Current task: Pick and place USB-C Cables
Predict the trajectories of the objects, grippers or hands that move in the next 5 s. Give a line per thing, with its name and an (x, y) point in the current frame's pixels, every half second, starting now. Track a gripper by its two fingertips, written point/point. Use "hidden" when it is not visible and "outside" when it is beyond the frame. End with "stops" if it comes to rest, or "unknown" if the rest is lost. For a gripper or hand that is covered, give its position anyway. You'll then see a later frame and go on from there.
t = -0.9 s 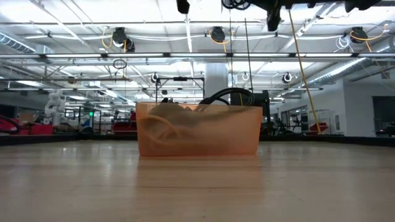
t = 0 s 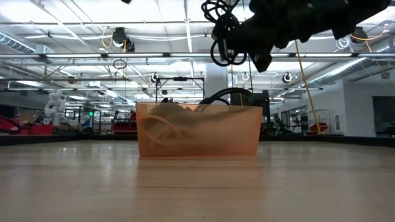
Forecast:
coiled black USB-C cable: (225, 30) (219, 53) (204, 82) (195, 99) stops
robot's left gripper: outside outside outside outside outside outside (103, 9)/outside (115, 43)/(117, 30) (111, 64)/(113, 50) (101, 91)/(103, 79) (100, 96)/(101, 86)
robot's right gripper: (224, 40)/(223, 41) (220, 71)/(220, 72) (216, 67)/(215, 71) (216, 46)/(216, 53) (257, 2)/(254, 13) (282, 35)/(278, 45) (291, 41)/(287, 51) (291, 44)/(287, 54) (291, 46)/(287, 56) (291, 49)/(287, 59) (292, 55)/(288, 64)

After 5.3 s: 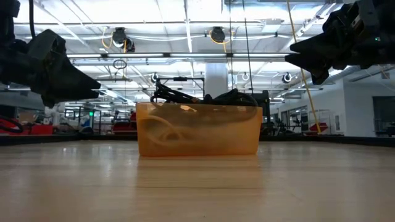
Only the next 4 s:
robot's left gripper: (100, 95)/(101, 87) (100, 94)/(101, 87) (101, 72)/(101, 58) (100, 63)/(99, 48) stops

